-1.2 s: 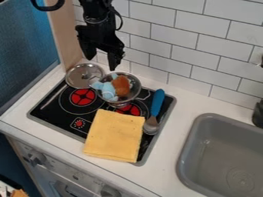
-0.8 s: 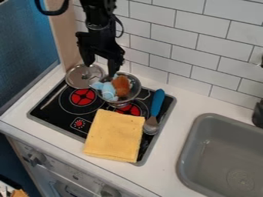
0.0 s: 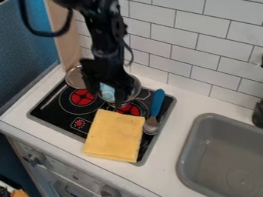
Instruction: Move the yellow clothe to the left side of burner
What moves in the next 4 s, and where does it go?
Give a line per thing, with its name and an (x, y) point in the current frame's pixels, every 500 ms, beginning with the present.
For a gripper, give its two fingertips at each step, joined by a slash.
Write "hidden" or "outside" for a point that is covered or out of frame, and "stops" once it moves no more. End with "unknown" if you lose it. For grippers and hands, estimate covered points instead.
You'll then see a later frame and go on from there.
yellow cloth: (115, 135) (114, 134) (110, 128) (106, 121) (97, 114) (82, 107) (67, 103) (53, 107) (46, 108)
metal colander: (119, 89) (119, 89) (118, 88) (117, 86) (116, 84) (114, 80) (113, 78) stops
blue and brown plush toy: (114, 87) (114, 87) (114, 85) (114, 84) (113, 81) (112, 77) (112, 74) stops
black robot gripper: (93, 94)/(119, 106) (101, 114)/(124, 128) (96, 114)/(118, 125) (91, 113)/(113, 123) (82, 111)/(103, 119) (65, 105)/(88, 111) (49, 103)/(72, 107) (33, 106)/(59, 108) (26, 107)/(53, 108)

